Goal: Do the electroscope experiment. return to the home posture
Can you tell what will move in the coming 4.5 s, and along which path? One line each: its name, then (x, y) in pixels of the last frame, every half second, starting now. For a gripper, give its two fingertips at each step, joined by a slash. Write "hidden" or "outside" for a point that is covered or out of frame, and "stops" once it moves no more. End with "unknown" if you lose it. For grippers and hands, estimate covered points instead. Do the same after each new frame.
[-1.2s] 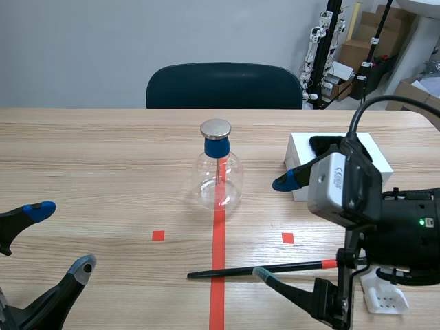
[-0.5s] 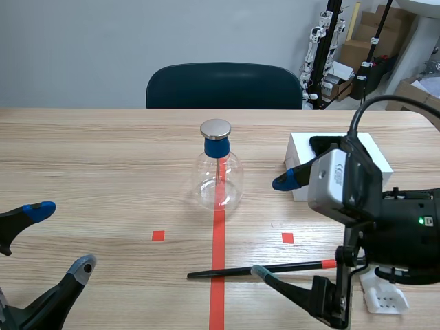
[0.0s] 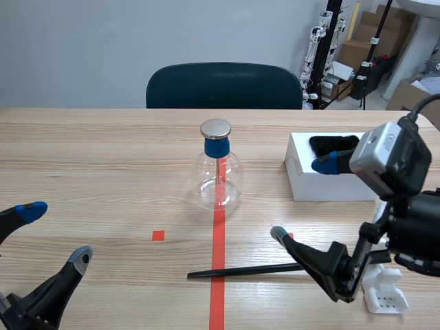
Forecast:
robot's left gripper: (46, 210)/(86, 247) (29, 188)/(79, 250) (42, 225)/(91, 304) (14, 213)/(76, 272) (14, 153)/(73, 213) (16, 151)/(74, 213) (16, 151)/(74, 213) (17, 152)/(75, 213) stops
robot's right gripper: (280, 225)/(317, 167) (325, 205)/(377, 146) (325, 223)/(378, 155) (332, 212)/(387, 143) (363, 259)/(417, 188) stops

